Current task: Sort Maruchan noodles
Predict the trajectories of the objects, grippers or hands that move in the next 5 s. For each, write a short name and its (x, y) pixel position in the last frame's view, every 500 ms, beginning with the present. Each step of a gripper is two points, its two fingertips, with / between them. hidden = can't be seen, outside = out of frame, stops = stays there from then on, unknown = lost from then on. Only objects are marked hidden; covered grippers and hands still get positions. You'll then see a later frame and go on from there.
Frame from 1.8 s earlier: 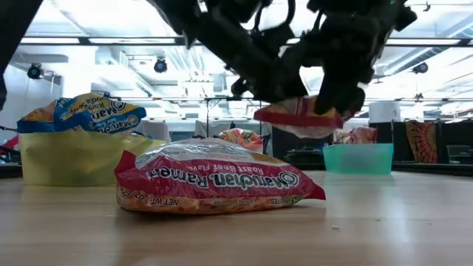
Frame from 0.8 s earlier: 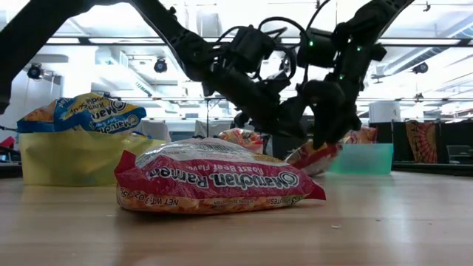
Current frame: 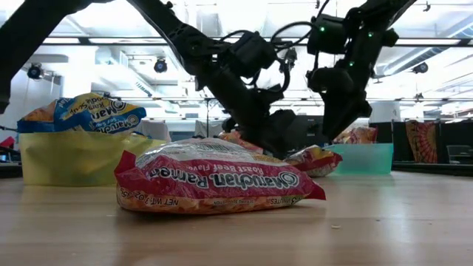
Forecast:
robot's left gripper: (275, 152)/(285, 154) (278, 154)/(286, 157) (269, 153)/(278, 156) (280, 139)/(288, 140) (273, 148)/(282, 151) (262, 162)/(270, 166) (260, 167)/(268, 170) (264, 150)/(271, 153) (266, 149)/(272, 151) (273, 157)/(278, 158) (284, 155)/(288, 155)
robot's right gripper: (324, 144)/(330, 147) (317, 158)/(323, 160) (321, 161)/(327, 167) (330, 150)/(336, 153) (337, 162)/(346, 167) (329, 168)/(339, 173) (316, 161)/(327, 170) (316, 163)/(327, 172) (312, 159)/(326, 169) (317, 166)/(333, 178) (313, 161)/(328, 173)

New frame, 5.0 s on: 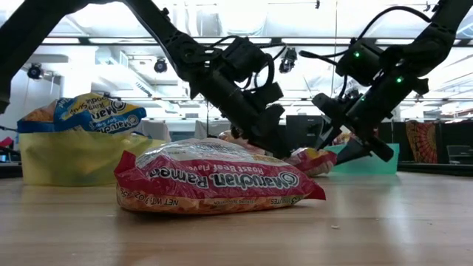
red Maruchan ramen packet: (308, 163) (308, 163) (319, 161) (324, 160) (326, 160) (324, 161) (304, 158) (299, 139) (305, 125) (307, 117) (320, 112)
robot's left gripper: (284, 155)/(288, 155) (275, 152)/(279, 153) (278, 166)/(283, 166) (293, 159)/(297, 159) (294, 159)/(298, 159) (295, 157)/(299, 157) (301, 144)/(305, 144) (308, 127)/(311, 127) (309, 111)/(313, 111) (312, 101)/(315, 100) (326, 96)/(330, 94)
robot's right gripper: (313, 161)/(328, 173) (314, 162)/(328, 173) (313, 161)/(328, 172) (312, 160)/(326, 172) (312, 160)/(326, 173) (313, 162)/(324, 172) (310, 158)/(320, 168) (314, 141)/(323, 150) (317, 123)/(326, 131) (320, 115)/(329, 120) (333, 114)/(343, 116)

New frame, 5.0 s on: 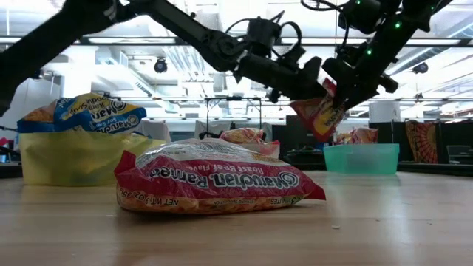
red Maruchan ramen packet: (320, 112) (344, 112) (356, 119) (364, 129) (355, 148) stops
robot's left gripper: (326, 96)/(330, 94) (352, 98)/(356, 96) (349, 104)/(353, 102) (345, 119)/(349, 117) (333, 129)/(341, 126) (328, 113)/(336, 110) (294, 130)/(301, 130) (262, 115)/(268, 113) (249, 74)/(255, 64) (235, 71)/(240, 57) (239, 53)/(244, 35)
robot's right gripper: (333, 114)/(343, 116) (356, 112)/(366, 111) (358, 117)/(368, 114) (355, 124)/(366, 120) (356, 128)/(365, 123) (348, 121)/(357, 120) (344, 123)/(353, 122) (336, 116)/(343, 118) (362, 114)/(370, 126) outside outside

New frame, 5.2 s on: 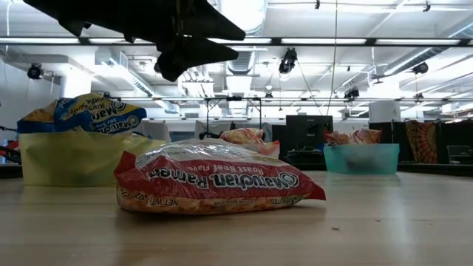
red Maruchan ramen packet: hidden hidden hidden hidden hidden hidden (452, 177) (452, 177) (452, 177) (452, 177) (429, 175)
robot's left gripper: (238, 54)/(243, 37) (237, 55)/(243, 39) (237, 56)/(243, 40) (236, 60)/(241, 45) (235, 61)/(241, 46) (233, 66)/(239, 51) (243, 109)/(251, 94) (296, 129)/(310, 121) (319, 158)/(336, 156) (333, 175)/(350, 176) (358, 183)/(376, 182)

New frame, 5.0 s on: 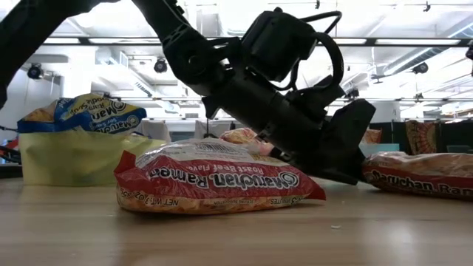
red Maruchan ramen packet: (427, 174) (435, 171) (443, 174) (438, 175) (434, 176) (438, 175) (433, 175) (428, 176) (430, 176) (432, 176) (437, 176)
robot's left gripper: (358, 183)/(376, 182) (360, 185)/(379, 184) (360, 184)/(379, 183) (349, 185)/(369, 185) (370, 155)/(394, 151) (399, 147)/(427, 134) (440, 116)/outside (427, 162)/(461, 139) (410, 184)/(439, 178) (398, 190)/(424, 185) (383, 193)/(405, 190)
robot's right gripper: outside outside outside outside (454, 177)/(464, 191) (455, 186)/(461, 205) (430, 179)/(435, 200) (390, 169)/(398, 189) (419, 165)/(425, 192) (426, 160)/(432, 190) outside

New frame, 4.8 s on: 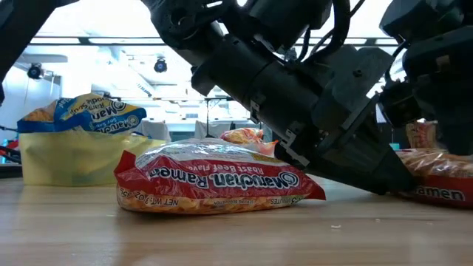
red Maruchan ramen packet: (438, 177) (436, 174) (442, 177) (449, 176) (451, 174) (454, 146) (438, 140) (387, 131) (360, 121) (347, 117) (354, 123)
robot's left gripper: (385, 190)/(408, 186) (383, 194)/(406, 191) (406, 186)/(432, 178) (407, 189)/(433, 180) (403, 193)/(429, 185) (396, 184)/(421, 178) (363, 168)/(384, 167) (290, 139)/(303, 145) (281, 137)/(293, 144) (278, 134)/(291, 141) (279, 132)/(291, 138)
robot's right gripper: (467, 180)/outside (449, 153)/(470, 182) outside outside outside outside (455, 110)/(456, 129) (384, 117)/(388, 128) (326, 102)/(332, 107) (346, 102)/(353, 103) (360, 112)/(367, 110)

